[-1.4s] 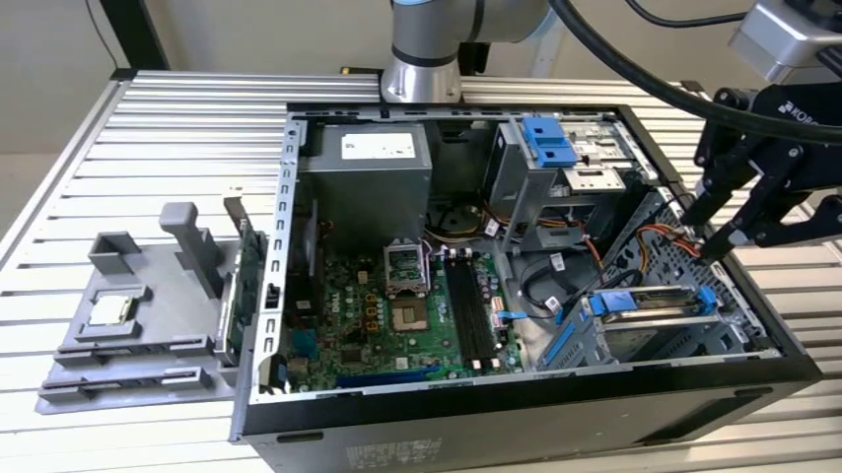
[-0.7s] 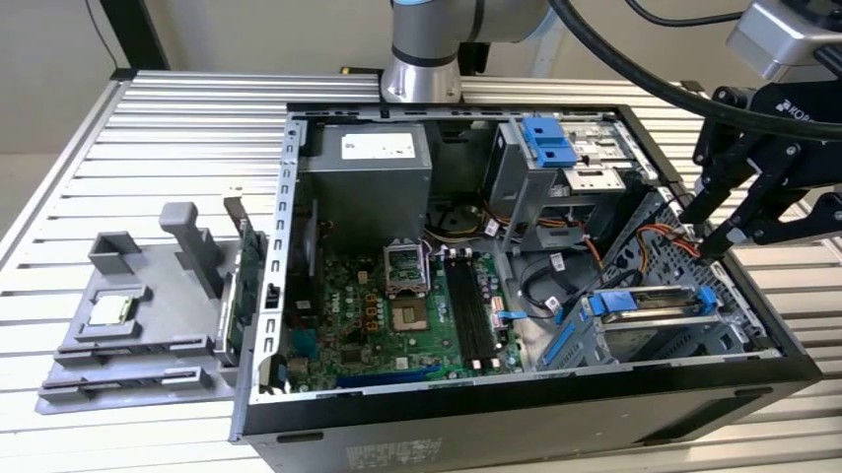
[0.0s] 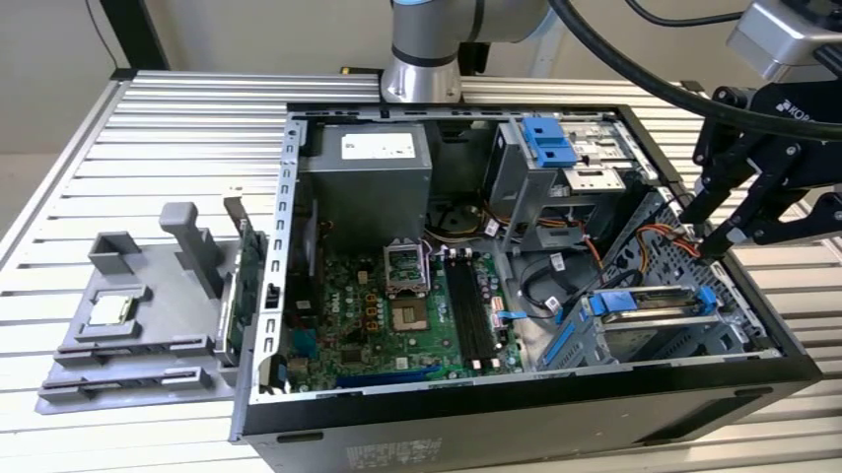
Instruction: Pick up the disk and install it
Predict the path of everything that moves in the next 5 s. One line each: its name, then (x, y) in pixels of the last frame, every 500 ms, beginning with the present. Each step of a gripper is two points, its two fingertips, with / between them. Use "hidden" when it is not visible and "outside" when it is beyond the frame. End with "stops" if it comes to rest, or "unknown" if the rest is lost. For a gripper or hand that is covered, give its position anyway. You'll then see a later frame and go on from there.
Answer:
gripper: (684, 186)/(744, 269) (686, 186)/(747, 268) (693, 187)/(754, 269) (694, 189)/(756, 271) (694, 193)/(756, 274) (696, 197)/(759, 278) (692, 200)/(757, 281) (688, 206)/(752, 287) (686, 206)/(749, 285) (686, 206)/(748, 285) (704, 252)/(704, 252)

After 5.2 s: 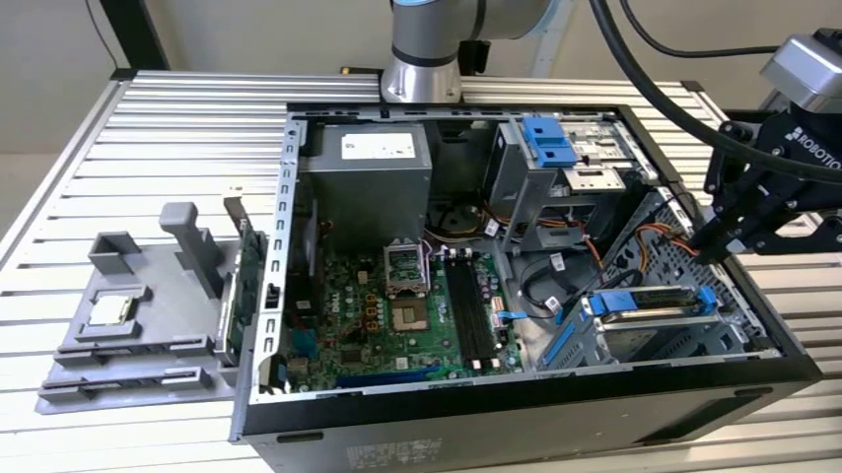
gripper: (705, 252)/(705, 252) (705, 252)/(705, 252) (705, 253)/(705, 253) (702, 255)/(702, 255) (699, 253)/(699, 253) (695, 253)/(695, 253) (695, 253)/(695, 253) (695, 253)/(695, 253) (694, 254)/(694, 254) (690, 255)/(690, 255) (684, 258)/(684, 258)

